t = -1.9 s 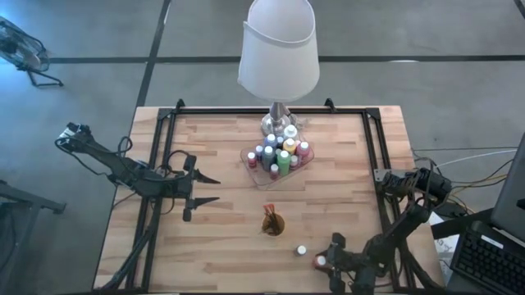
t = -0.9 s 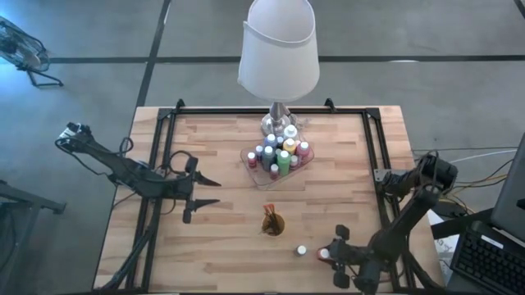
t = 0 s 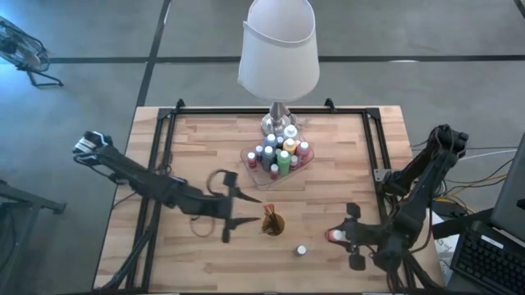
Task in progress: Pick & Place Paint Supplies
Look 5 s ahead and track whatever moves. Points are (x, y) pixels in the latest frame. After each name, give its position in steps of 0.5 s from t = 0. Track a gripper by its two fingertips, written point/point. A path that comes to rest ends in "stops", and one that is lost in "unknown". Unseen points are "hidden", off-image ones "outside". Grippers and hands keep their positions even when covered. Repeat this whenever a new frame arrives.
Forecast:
red paint bottle with white cap: (335, 236) (319, 233) (299, 232) (291, 219) (288, 214) (288, 213) (287, 212) (286, 211) (286, 211) (281, 205) (273, 195)
robot's left gripper: (259, 199)/(258, 215) (280, 208)/(279, 224) (284, 211)/(283, 227) (283, 201)/(282, 218) (284, 201)/(283, 217) (285, 200)/(284, 216) (287, 200)/(285, 215) (288, 200)/(286, 215) (288, 202)/(287, 213) (288, 203)/(287, 213) (283, 196)/(282, 205)
robot's right gripper: (328, 241)/(328, 233) (315, 237)/(315, 228) (296, 235)/(295, 226) (288, 224)/(288, 215) (286, 217)/(287, 208) (285, 214)/(285, 205) (282, 215)/(282, 205) stops

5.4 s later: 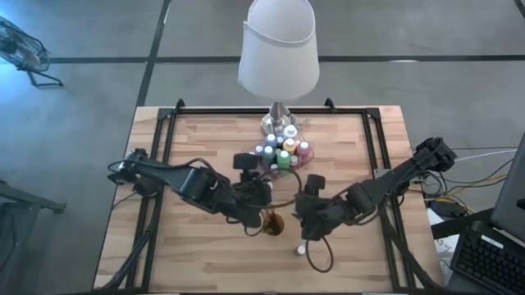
red paint bottle with white cap: (266, 188) (257, 170) (253, 159) (254, 161) (256, 163) (256, 164) stops
robot's left gripper: (268, 177)/(269, 186) (258, 159)/(259, 168) (253, 148)/(255, 157) (250, 152)/(251, 159) (257, 154)/(258, 162) (261, 158)/(263, 165) stops
robot's right gripper: (292, 215)/(294, 198) (303, 205)/(306, 191) (314, 198)/(317, 186) (318, 194)/(321, 179) stops

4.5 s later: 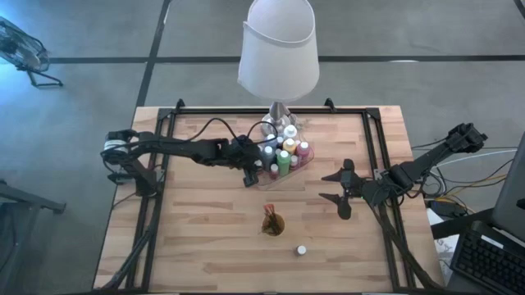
robot's left gripper: (260, 158)/(262, 165) (261, 159)/(262, 166) (261, 159)/(263, 166) (261, 159)/(263, 166) (260, 159)/(262, 166) (260, 159)/(263, 168) (260, 156)/(263, 165) (262, 157)/(264, 167) (260, 182)/(260, 192) (254, 196)/(253, 207) (247, 202)/(246, 214)
robot's right gripper: (319, 194)/(321, 180) (319, 195)/(321, 179) (319, 195)/(321, 179) (319, 193)/(321, 180) (319, 193)/(321, 181) (319, 194)/(321, 179) (319, 195)/(321, 179) (318, 199)/(319, 180) (317, 216)/(313, 194) (314, 247)/(307, 225) (313, 266)/(305, 244)

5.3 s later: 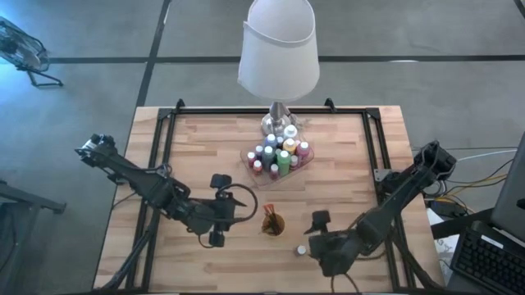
robot's left gripper: (246, 204)/(245, 216) (246, 202)/(245, 214) (247, 197)/(247, 209) (247, 197)/(247, 209) (247, 197)/(248, 209) (248, 197)/(248, 209) (248, 197)/(248, 209) (248, 197)/(248, 209) (249, 197)/(249, 209) (257, 198)/(258, 212) (276, 202)/(275, 221)
robot's right gripper: (308, 259)/(303, 239) (315, 262)/(316, 247) (307, 260)/(309, 245) (301, 259)/(305, 242) (297, 258)/(300, 242) (297, 257)/(300, 243) (294, 259)/(297, 245) (294, 255)/(296, 246) (295, 255)/(296, 246) (295, 255)/(295, 246) (296, 250)/(296, 242)

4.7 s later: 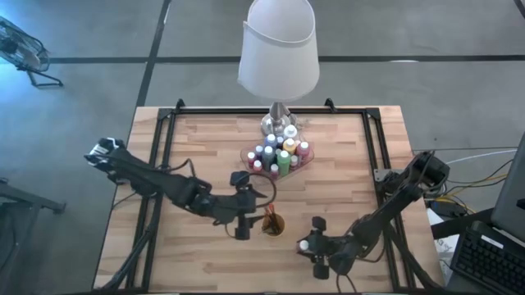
brown paint bottle with white cap: (303, 246) (299, 243) (298, 243) (297, 242) (296, 240) (295, 239) (295, 238) (295, 238) (294, 237) (286, 223) (271, 191)
robot's left gripper: (265, 196)/(266, 214) (280, 209)/(279, 228) (292, 221)/(290, 240) (296, 228)/(293, 247) (298, 230)/(296, 248) (299, 230)/(296, 248) (299, 232)/(297, 245) (299, 234)/(298, 243) (299, 234)/(298, 243) (294, 225)/(293, 235) (271, 179)/(273, 189)
robot's right gripper: (297, 253)/(297, 244) (294, 248)/(294, 239) (291, 249)/(291, 240) (289, 245)/(289, 236) (288, 243)/(288, 235) (286, 242)/(286, 233) (285, 242)/(285, 233) (285, 243)/(285, 233) (285, 244)/(285, 230) (301, 245)/(300, 226) (306, 239)/(308, 218)

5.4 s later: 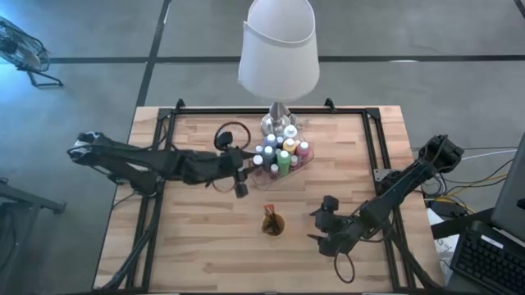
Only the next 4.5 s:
brown paint bottle with white cap: (258, 163) (257, 163) (260, 168) (263, 171) (265, 171) (265, 172) (264, 171) (255, 173) (236, 188) (228, 202)
robot's left gripper: (258, 153)/(261, 161) (258, 153)/(261, 160) (262, 160)/(264, 166) (267, 163)/(269, 170) (267, 164)/(270, 170) (268, 165)/(271, 171) (267, 165)/(270, 171) (260, 156)/(261, 163) (236, 182)/(236, 190) (228, 197)/(227, 205)

